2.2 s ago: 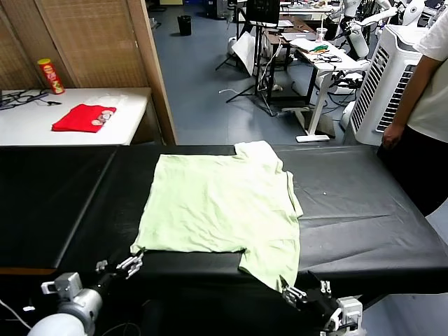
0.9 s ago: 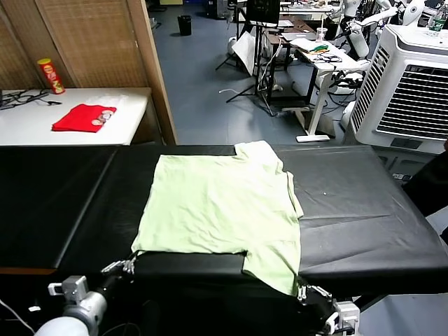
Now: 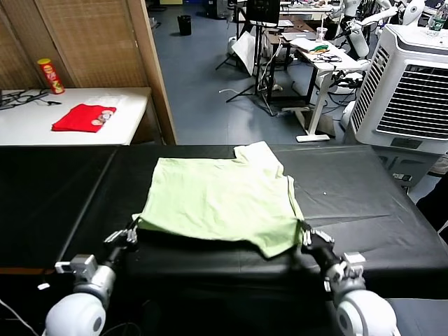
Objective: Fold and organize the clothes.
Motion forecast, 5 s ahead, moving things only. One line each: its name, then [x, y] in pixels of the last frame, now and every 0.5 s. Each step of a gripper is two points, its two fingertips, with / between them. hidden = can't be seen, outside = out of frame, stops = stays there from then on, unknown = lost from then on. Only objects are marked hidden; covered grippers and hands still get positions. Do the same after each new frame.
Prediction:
light green shirt: [224, 198] [223, 192] [223, 191] [223, 191] [223, 191] [223, 191] [223, 201] [223, 215] [220, 221] stops
robot's left gripper: [141, 216]/[143, 216] [146, 204]/[148, 204] [142, 205]/[146, 206] [133, 217]/[158, 219] [133, 225]/[158, 225] [143, 224]/[147, 224] [143, 237]/[146, 238] [133, 257]/[137, 258] [108, 249]/[138, 252] [129, 191]/[154, 191] [143, 177]/[165, 176]
robot's right gripper: [297, 206]/[295, 206] [288, 190]/[286, 190] [288, 195]/[278, 196] [303, 210]/[279, 214] [294, 221]/[281, 223] [291, 224]/[289, 224] [301, 240]/[299, 241] [308, 259]/[294, 262] [320, 230]/[291, 236] [308, 169]/[283, 172] [282, 156]/[262, 159]

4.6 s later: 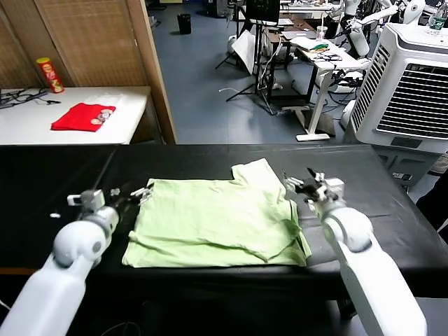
light green shirt: [220, 221] [220, 221] [220, 221] [220, 221] [216, 222] [214, 224] [214, 231] [214, 238] stops
robot's left gripper: [133, 185]/[157, 185] [143, 178]/[164, 177] [147, 182]/[165, 181] [157, 184]/[158, 184] [150, 177]/[152, 177] [139, 192]/[141, 192] [128, 215]/[130, 215] [125, 235]/[127, 235] [117, 234]/[135, 235] [121, 217]/[146, 216] [126, 218]/[145, 216]
robot's right gripper: [302, 164]/[278, 166] [281, 156]/[261, 159] [278, 165]/[262, 165] [266, 165]/[265, 165] [272, 161]/[271, 161] [291, 181]/[290, 182] [292, 208]/[290, 209] [291, 225]/[289, 226] [304, 214]/[280, 220] [291, 194]/[268, 199] [278, 198]/[263, 201]

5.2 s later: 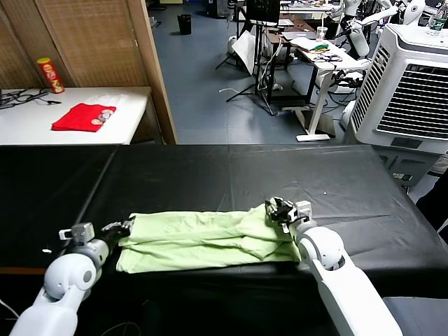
light green shirt: [214, 238] [209, 234] [209, 234] [209, 234] [207, 234] [195, 234] [172, 232] [193, 232] [204, 231] stops
robot's left gripper: [131, 218]/[139, 218] [130, 211]/[133, 211] [115, 208]/[136, 207] [114, 230]/[139, 226] [128, 240]/[142, 238] [120, 234]/[123, 234] [98, 220]/[101, 220] [176, 221]/[179, 221] [218, 218]/[221, 219] [227, 220]/[242, 219] [179, 209]/[205, 208]
robot's right gripper: [272, 199]/[267, 200] [276, 201]/[273, 201] [294, 200]/[270, 204] [296, 204]/[271, 208] [297, 206]/[271, 210] [298, 205]/[271, 210] [300, 208]/[273, 213] [311, 214]/[284, 217] [309, 215]/[282, 219] [295, 213]/[270, 218] [258, 206]/[233, 215]

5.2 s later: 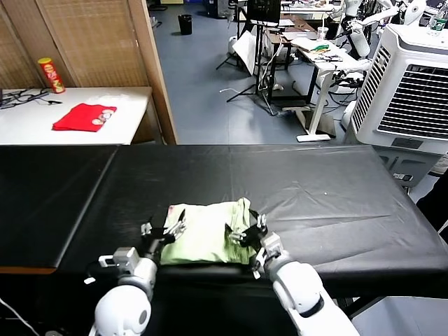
light green shirt: [208, 232] [208, 232] [208, 232] [197, 230] [143, 220] [133, 213] [137, 207] [170, 216] [180, 222] [187, 221] [214, 218]
robot's left gripper: [164, 212]/[190, 210] [158, 219]/[182, 214] [158, 234]/[176, 224] [165, 228]/[167, 227] [116, 206]/[118, 206] [81, 180]/[85, 180] [157, 194]/[160, 194] [210, 204]/[221, 206] [185, 198]/[214, 206] [159, 205]/[189, 211] [152, 212]/[181, 216]
robot's right gripper: [248, 210]/[225, 222] [265, 201]/[239, 212] [270, 201]/[244, 211] [273, 200]/[246, 210] [283, 199]/[256, 208] [283, 202]/[256, 210] [297, 208]/[269, 215] [291, 213]/[265, 218] [244, 215]/[221, 219] [222, 216]/[216, 217] [261, 209]/[252, 212]

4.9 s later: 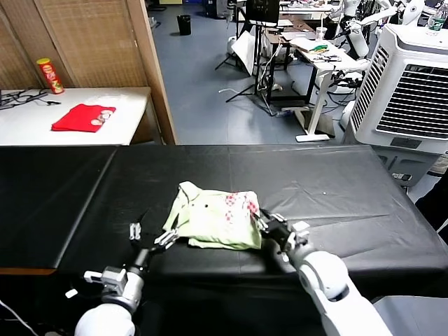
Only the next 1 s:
robot's left gripper: [153, 211]/[182, 215] [148, 219]/[177, 223] [131, 248]/[162, 251]
robot's right gripper: [252, 210]/[248, 211] [299, 210]/[273, 218] [329, 237]/[297, 243]

